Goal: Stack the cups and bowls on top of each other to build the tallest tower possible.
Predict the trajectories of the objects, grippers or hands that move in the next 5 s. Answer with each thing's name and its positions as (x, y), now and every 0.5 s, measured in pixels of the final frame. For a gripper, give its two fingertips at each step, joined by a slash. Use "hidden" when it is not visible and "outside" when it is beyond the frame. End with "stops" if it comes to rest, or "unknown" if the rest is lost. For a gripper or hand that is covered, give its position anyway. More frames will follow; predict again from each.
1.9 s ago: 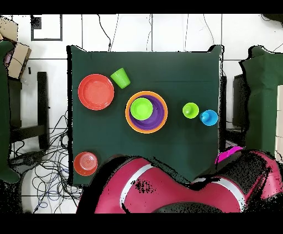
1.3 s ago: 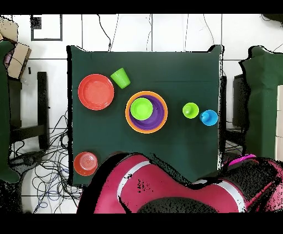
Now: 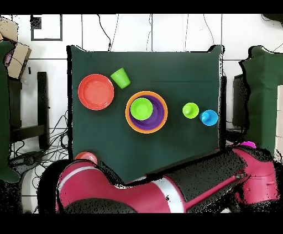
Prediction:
magenta bowl: (245, 167) (234, 162) (224, 158) (216, 152) (215, 146) (215, 137) (210, 123) (203, 121) (197, 122) (196, 124) (197, 131)
gripper: (223, 168)/(223, 168) (212, 156)/(212, 156) (206, 153)/(206, 153) (199, 147)/(200, 147) (198, 140)/(198, 140) (196, 131)/(196, 131) (191, 115)/(191, 115) (185, 113)/(185, 113) (178, 113)/(178, 113) (177, 115)/(177, 115) (180, 119)/(180, 119)

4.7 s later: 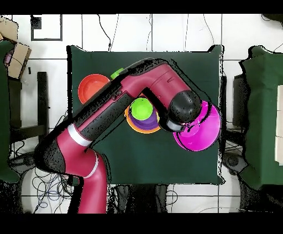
magenta bowl: (197, 126) (196, 134) (194, 141) (193, 146) (189, 136) (180, 102) (174, 102) (173, 105) (176, 108) (179, 111) (178, 114)
gripper: (178, 116)/(178, 116) (180, 121)/(180, 121) (176, 127)/(176, 127) (176, 131)/(176, 131) (172, 124)/(173, 124) (163, 93)/(163, 93) (157, 92)/(157, 92) (156, 96)/(156, 96) (159, 97)/(159, 97) (162, 101)/(162, 101) (162, 102)/(162, 102)

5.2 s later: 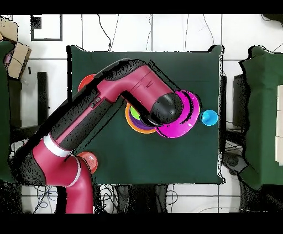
magenta bowl: (177, 114) (175, 114) (173, 115) (173, 116) (175, 114) (184, 111) stops
lime green cup: hidden (191, 110) (191, 110) (191, 110) (196, 108) (215, 97) hidden hidden hidden hidden hidden
small green bowl: (142, 109) (142, 109) (142, 109) (142, 109) (142, 109) hidden (140, 110) (140, 115) stops
gripper: (160, 103)/(160, 103) (157, 103)/(157, 103) (156, 104)/(156, 105) (156, 105)/(157, 105) (154, 102)/(161, 106) (154, 102)/(163, 107) (154, 102)/(163, 107) (154, 101)/(163, 106) (163, 95)/(173, 101) (192, 95)/(202, 101) (211, 93)/(221, 100)

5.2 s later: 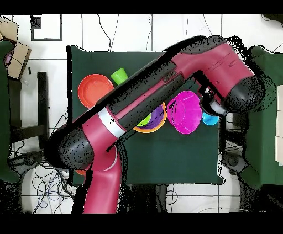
gripper: (211, 92)/(220, 98) (201, 84)/(210, 90) (188, 82)/(197, 88) (180, 80)/(189, 85) (181, 75)/(190, 80) (178, 76)/(186, 81) (176, 75)/(184, 80) (172, 76)/(181, 81) (160, 81)/(168, 85) (166, 83)/(174, 88) (172, 82)/(181, 86)

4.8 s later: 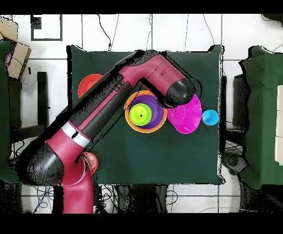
gripper: (171, 83)/(180, 87) (172, 80)/(181, 85) (177, 87)/(186, 91) (180, 105)/(188, 110) (178, 117)/(188, 121) (187, 118)/(196, 123) (191, 118)/(201, 119) (188, 114)/(197, 113) (187, 109)/(196, 107) (178, 99)/(188, 97) (172, 97)/(181, 95)

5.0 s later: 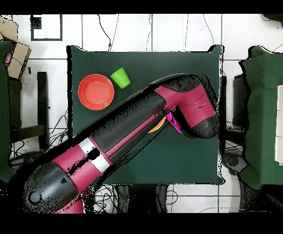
gripper: (172, 97)/(181, 95) (171, 102)/(181, 101) (172, 109)/(181, 109) (170, 114)/(179, 114) (171, 114)/(180, 114) (173, 114)/(182, 114) (172, 114)/(181, 114) (172, 114)/(180, 114) (172, 114)/(181, 114) (177, 114)/(177, 114) (177, 114)/(177, 114)

